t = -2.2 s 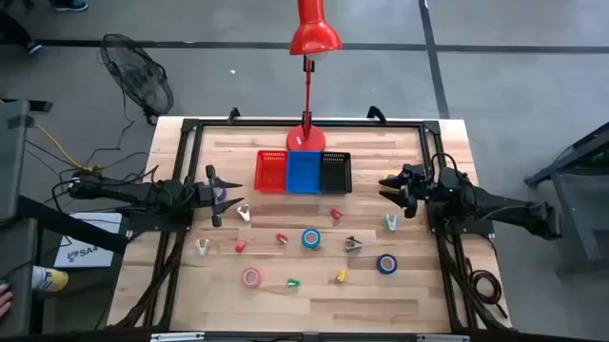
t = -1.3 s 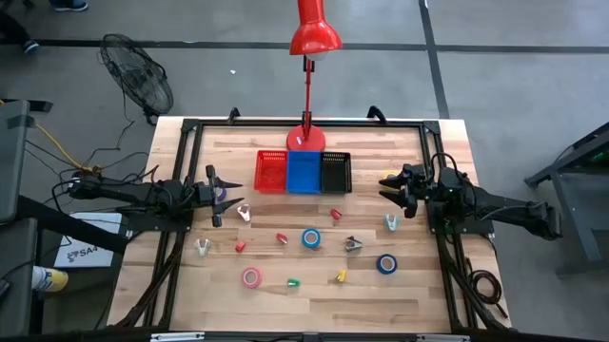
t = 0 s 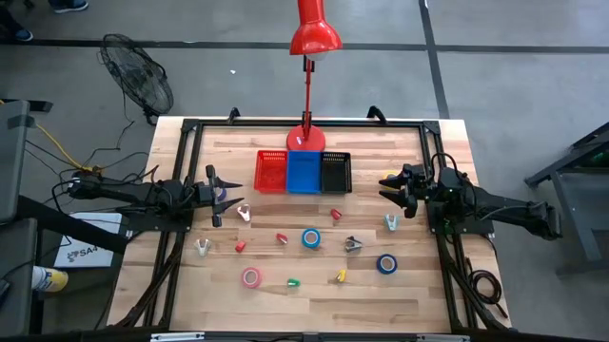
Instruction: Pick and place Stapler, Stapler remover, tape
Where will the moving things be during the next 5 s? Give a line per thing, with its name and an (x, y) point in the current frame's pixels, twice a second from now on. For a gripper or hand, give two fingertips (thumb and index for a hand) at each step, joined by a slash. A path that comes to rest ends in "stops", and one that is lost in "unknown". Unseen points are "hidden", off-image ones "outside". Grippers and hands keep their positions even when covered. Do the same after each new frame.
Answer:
robot's right gripper: (379, 192)/(379, 183) (379, 192)/(379, 183) (379, 191)/(379, 183) (390, 169)/(389, 160) (377, 159)/(381, 152) (374, 151)/(381, 146) (369, 155)/(377, 154) (386, 160)/(396, 161) (393, 173)/(405, 173) (396, 181)/(407, 181) (391, 182)/(402, 182)

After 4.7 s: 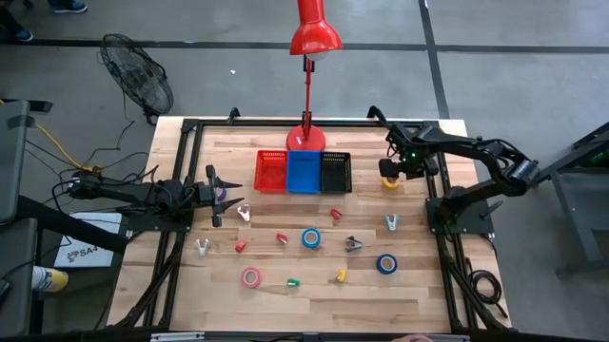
yellow tape roll: (390, 181) (390, 181) (391, 178) (379, 165) (358, 150) (341, 159) (338, 162) stops
hand on the right: outside outside outside outside (371, 340)/(387, 336) (339, 340)/(353, 339) (334, 340)/(348, 340) (331, 340)/(345, 340) (332, 340)/(346, 340) (333, 340)/(346, 340) outside
robot's right gripper: (396, 179)/(407, 179) (392, 183)/(402, 183) (398, 182)/(398, 182) (383, 163)/(383, 163) (358, 148)/(359, 148) (344, 162)/(345, 161) (342, 161)/(343, 161) (341, 162)/(343, 162) (339, 162)/(345, 161) (337, 156)/(346, 154) (355, 166)/(362, 163)

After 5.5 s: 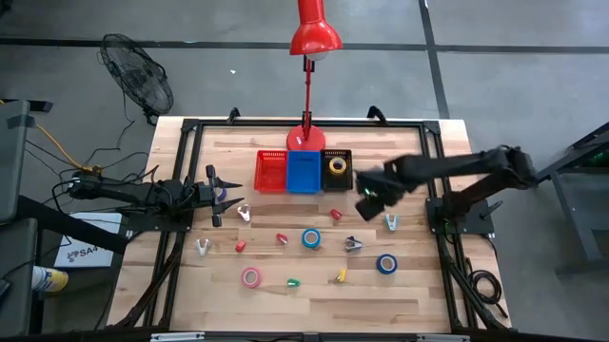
robot's right gripper: (376, 210)/(382, 206) (382, 250)/(389, 246) (378, 270)/(385, 267) (378, 269)/(384, 266) (381, 268)/(382, 267) (375, 262)/(375, 261) (360, 226)/(360, 225) (349, 198)/(348, 197) (343, 176)/(342, 175) stops

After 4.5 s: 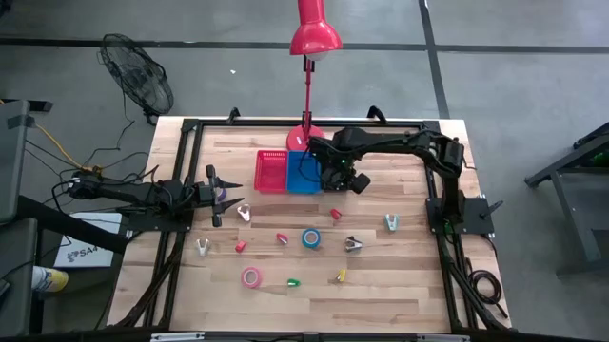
robot's right gripper: (341, 179)/(341, 178) (343, 179)/(343, 178) (344, 177)/(343, 177) (344, 180)/(343, 180) (344, 181)/(342, 180) (343, 184)/(341, 183) (345, 184)/(338, 177) (339, 190)/(337, 181) (329, 213)/(333, 205) (323, 225)/(330, 218) (314, 235)/(326, 229)

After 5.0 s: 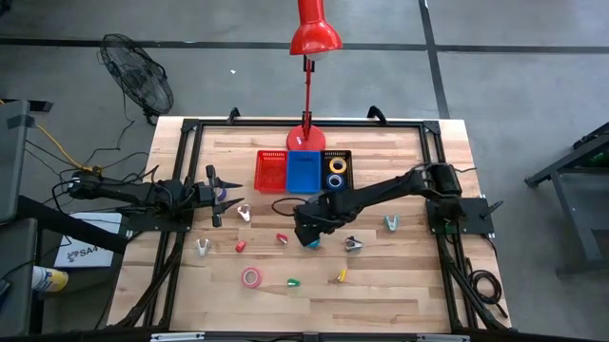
light blue tape roll: (311, 238) (311, 238) (314, 239) (320, 217) (326, 195) (332, 173) (338, 163) stops
robot's right gripper: (314, 235)/(326, 229) (314, 236)/(328, 231) (320, 237)/(326, 235) (322, 235)/(323, 235) (332, 201)/(333, 200) (342, 170)/(342, 169) (346, 157)/(347, 156) (346, 155)/(348, 154) (345, 162)/(346, 161) (345, 158)/(346, 157) (345, 157)/(346, 156)

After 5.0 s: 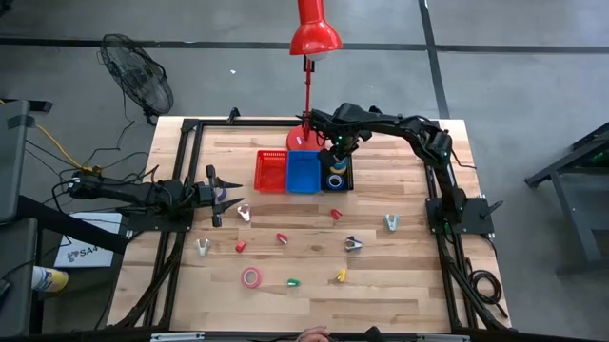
robot's right gripper: (345, 157)/(346, 156) (345, 157)/(346, 155) (344, 161)/(345, 160) (339, 160)/(340, 159) (337, 161)/(341, 158) (336, 158)/(345, 152) (339, 170)/(347, 163) (335, 193)/(343, 185) (339, 213)/(347, 205) (336, 214)/(343, 206) (334, 216)/(342, 209)

